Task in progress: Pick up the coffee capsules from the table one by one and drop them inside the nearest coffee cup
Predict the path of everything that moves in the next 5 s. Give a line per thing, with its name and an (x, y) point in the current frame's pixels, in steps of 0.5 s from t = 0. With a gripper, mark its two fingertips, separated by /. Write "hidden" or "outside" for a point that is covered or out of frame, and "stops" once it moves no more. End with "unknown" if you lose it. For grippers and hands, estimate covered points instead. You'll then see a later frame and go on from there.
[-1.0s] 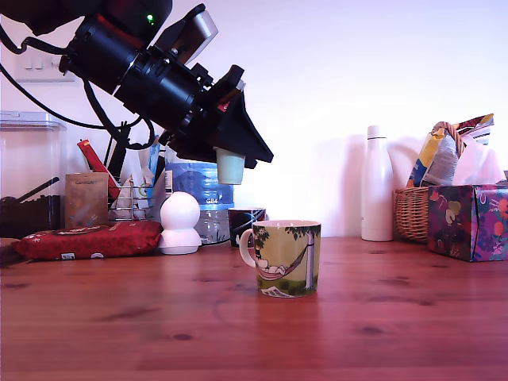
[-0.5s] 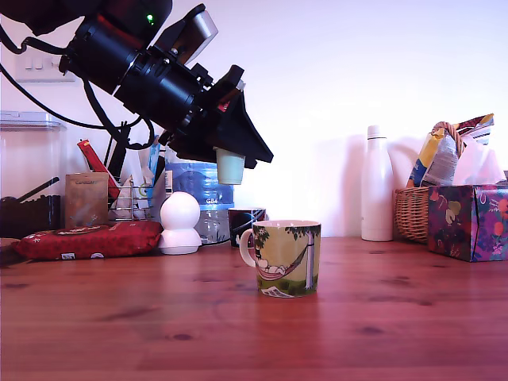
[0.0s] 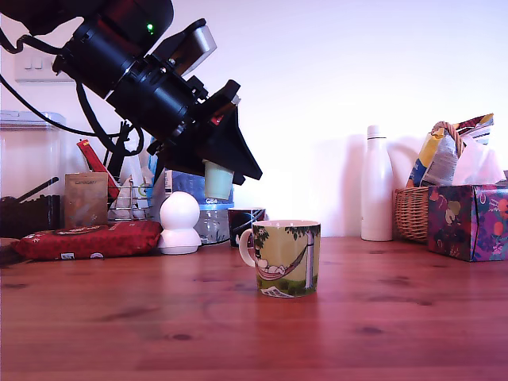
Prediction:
pale green coffee capsule: (219, 180) (225, 157) (239, 152) (276, 173) (286, 184) (276, 185) hidden hidden hidden hidden hidden
gripper: (246, 180)/(261, 175) (249, 162)/(263, 156) (265, 159)/(279, 154) (304, 179)/(319, 176) (309, 193)/(324, 190) (299, 190)/(314, 188) (290, 191)/(304, 189) (292, 185)/(312, 182) (295, 184)/(320, 178) (311, 172)/(318, 169) (239, 141)/(239, 141)

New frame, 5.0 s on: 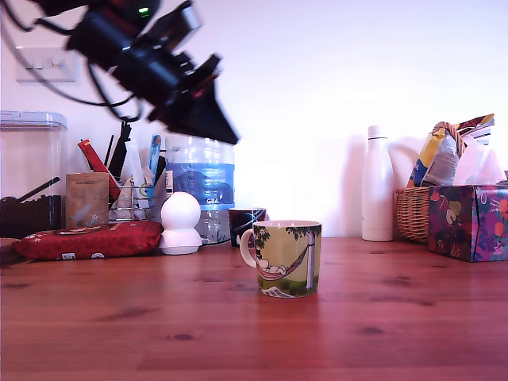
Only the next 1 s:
gripper: (239, 141)/(239, 141) (129, 155)/(129, 155) (22, 156)/(22, 155)

